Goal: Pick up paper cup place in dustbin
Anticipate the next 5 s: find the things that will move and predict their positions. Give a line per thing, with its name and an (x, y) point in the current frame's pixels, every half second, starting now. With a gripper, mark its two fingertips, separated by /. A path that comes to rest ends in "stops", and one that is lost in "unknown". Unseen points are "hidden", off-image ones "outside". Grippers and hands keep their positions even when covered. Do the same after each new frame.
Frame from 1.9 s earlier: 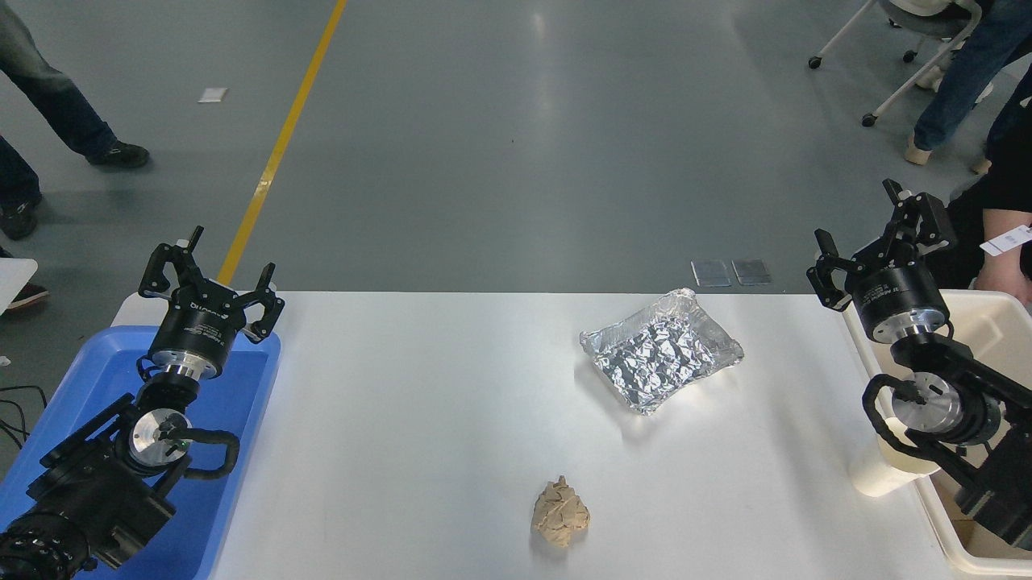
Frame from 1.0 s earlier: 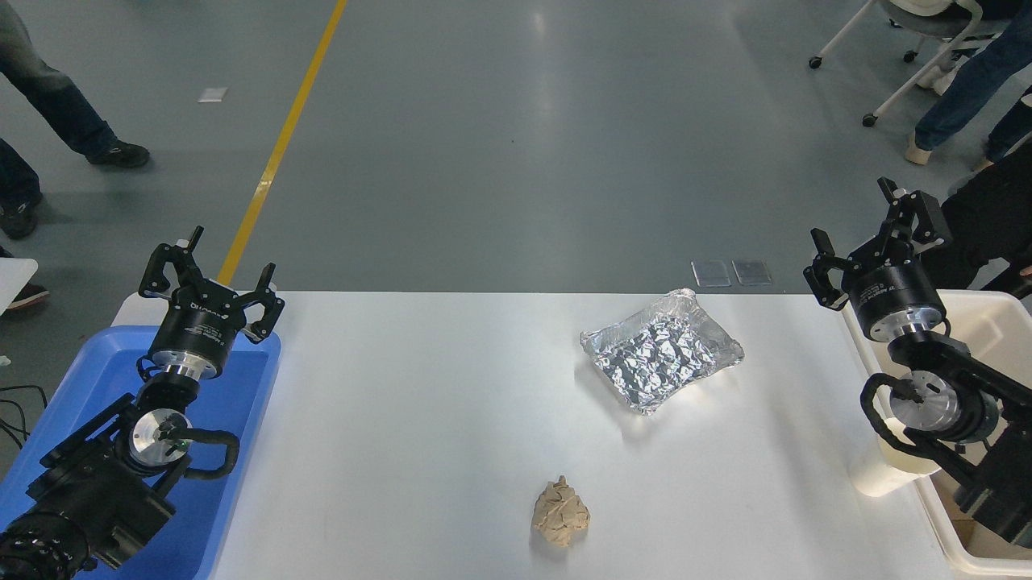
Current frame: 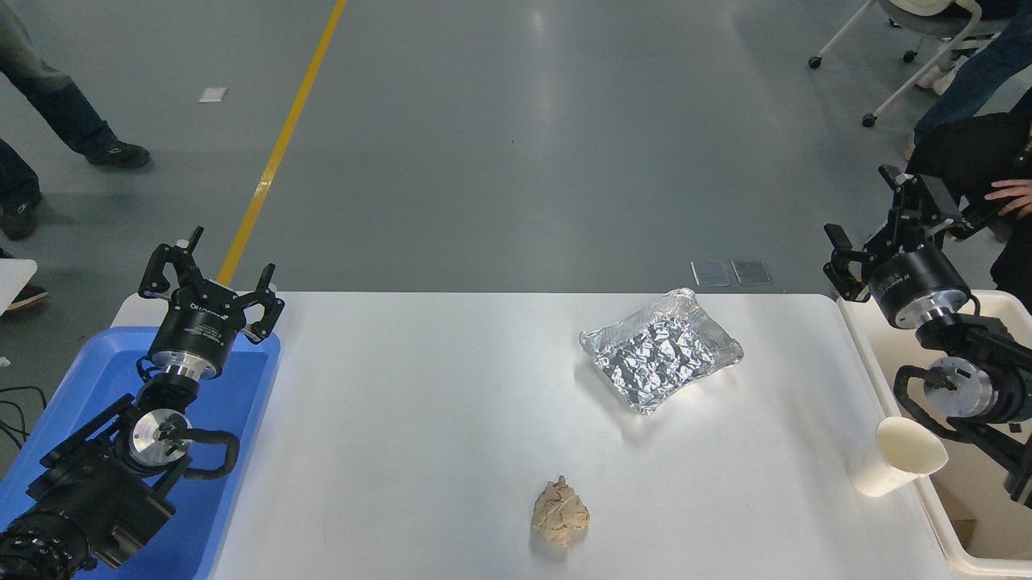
robot's right gripper: (878, 171)/(828, 226) (829, 210)/(827, 272) (878, 143)/(918, 194) (798, 144)/(861, 179) (826, 264)/(914, 271) (851, 323)/(943, 331) (922, 367)/(1011, 395) (928, 402)/(1006, 442) (928, 422)/(1004, 465) (920, 446)/(996, 482) (896, 437)/(949, 466)

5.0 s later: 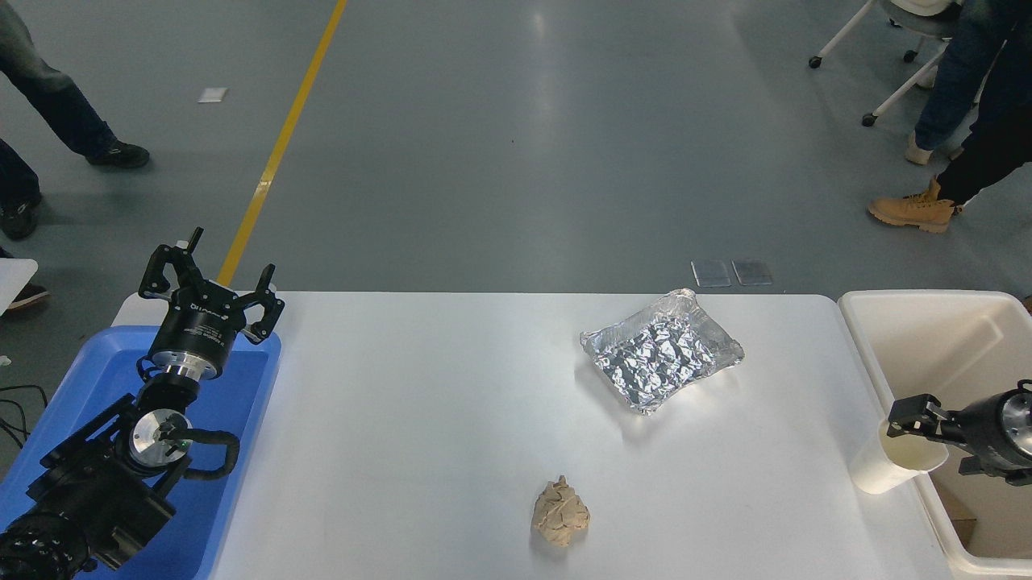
white paper cup: (897, 456) (888, 448) (878, 431) (916, 325) (948, 246) (997, 230) hidden hidden (1017, 409) hidden hidden
robot's right gripper: (895, 438)/(947, 466) (897, 459)/(897, 459) (896, 444)/(896, 444) (937, 335)/(937, 335) (973, 259)/(973, 259) (1007, 235)/(1007, 235) outside outside outside (1017, 409)/outside (1004, 357)/outside

